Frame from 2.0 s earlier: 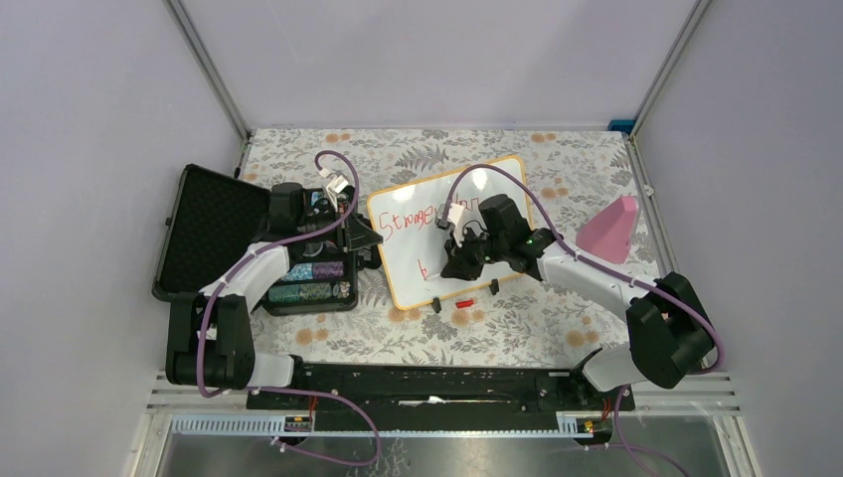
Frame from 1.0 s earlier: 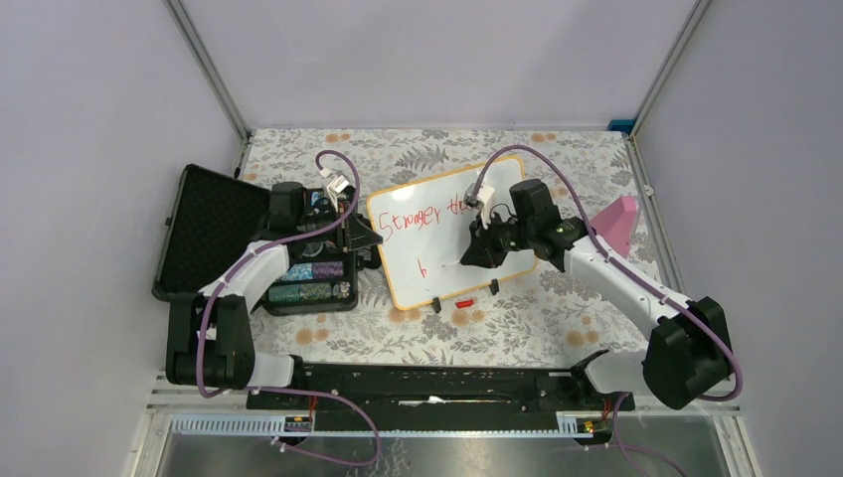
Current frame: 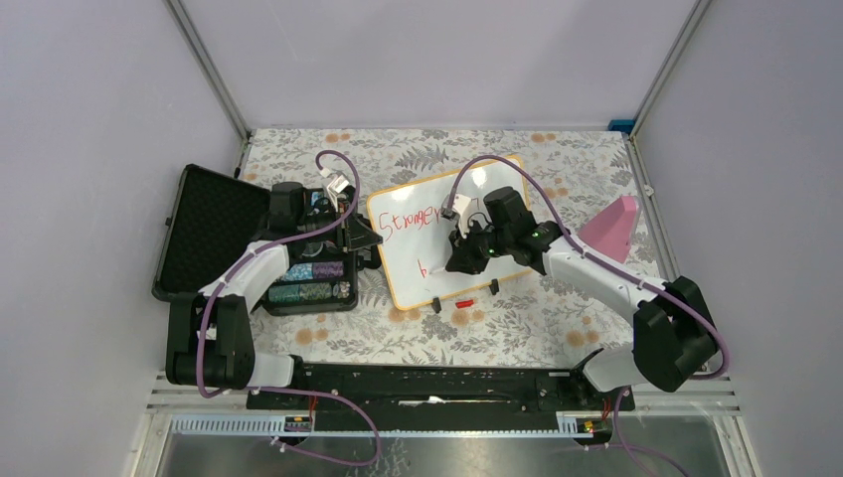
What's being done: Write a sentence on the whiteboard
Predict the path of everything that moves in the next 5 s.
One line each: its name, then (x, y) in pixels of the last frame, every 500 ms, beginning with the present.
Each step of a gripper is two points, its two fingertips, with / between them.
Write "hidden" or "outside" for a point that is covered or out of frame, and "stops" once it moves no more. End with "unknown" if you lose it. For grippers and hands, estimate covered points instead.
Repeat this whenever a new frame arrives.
red-ink whiteboard marker: (449, 266) (449, 265) (450, 264) (453, 260) (450, 262) (450, 262) (452, 265) (456, 267) (460, 266) (464, 261) (465, 256)
robot's right gripper: (447, 267)/(448, 265) (447, 265)/(447, 264) (451, 262)/(452, 261) (452, 258)/(453, 257) (449, 260)/(450, 259) (448, 262)/(448, 260) (449, 266)/(450, 265) (455, 265)/(455, 264) (458, 266)/(459, 265) (465, 256)/(466, 254) (463, 255)/(464, 254)

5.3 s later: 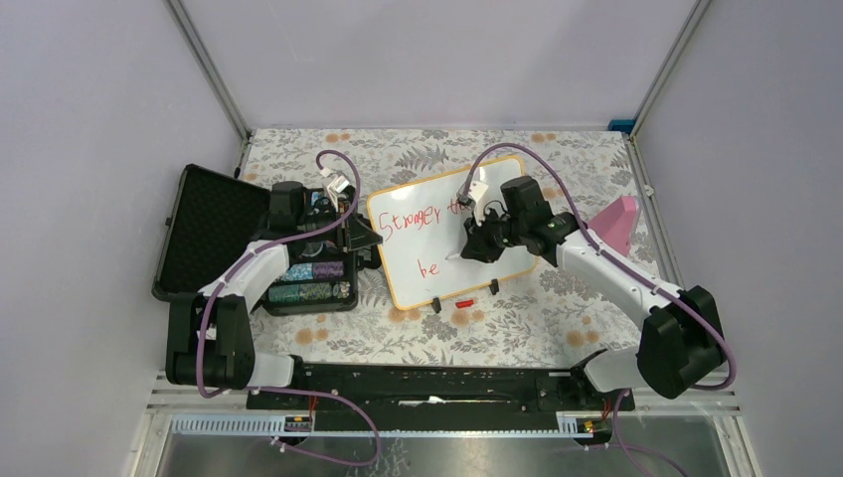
red-ink whiteboard marker: (465, 253) (461, 253) (460, 257) (460, 267) (459, 269) (458, 263) (458, 262) (461, 261) (464, 260) (469, 258) (472, 256)
robot's right gripper: (463, 253)/(463, 252) (460, 251)/(460, 250) (457, 254)/(458, 253) (460, 270)/(461, 269) (456, 270)/(457, 269) (455, 262)/(456, 261) (456, 262)/(456, 260) (459, 259)/(460, 258) (461, 259)/(462, 257) (466, 260)/(467, 258) (470, 255)/(471, 254)

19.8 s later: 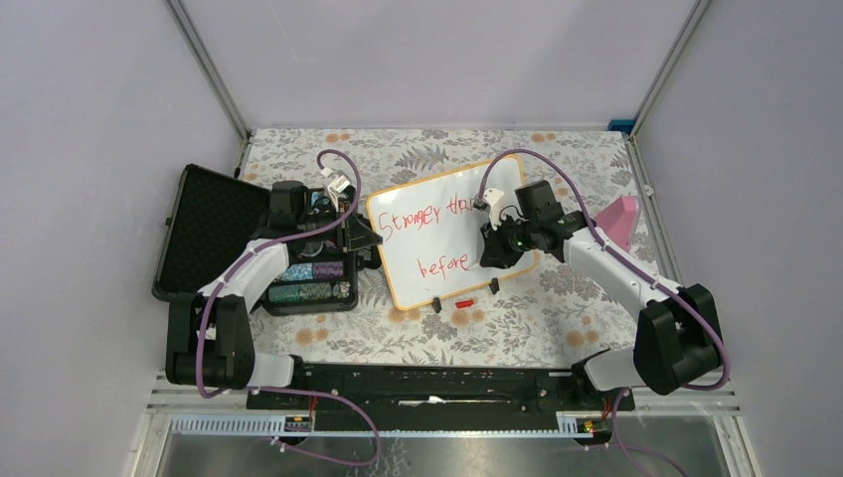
red-ink whiteboard marker: (483, 261) (488, 259) (491, 255) (493, 255) (491, 254) (487, 251) (491, 243) (499, 233) (518, 219) (538, 208) (551, 201)
robot's left gripper: (381, 238)/(382, 239) (381, 238)/(382, 239) (381, 238)/(382, 239) (381, 238)/(382, 239) (381, 239)/(382, 239) (380, 238)/(383, 241) (355, 226)/(366, 233) (337, 202)/(351, 216) (375, 228)/(385, 247) (431, 270)/(434, 293) (471, 303)/(470, 322)
robot's right gripper: (482, 262)/(483, 261) (487, 259)/(488, 258) (489, 255)/(490, 254) (491, 254)/(492, 253) (491, 256)/(492, 255) (485, 250)/(486, 249) (478, 250)/(479, 249) (491, 235)/(492, 234) (521, 215)/(522, 215) (539, 205)/(541, 204) (548, 199)/(550, 199)

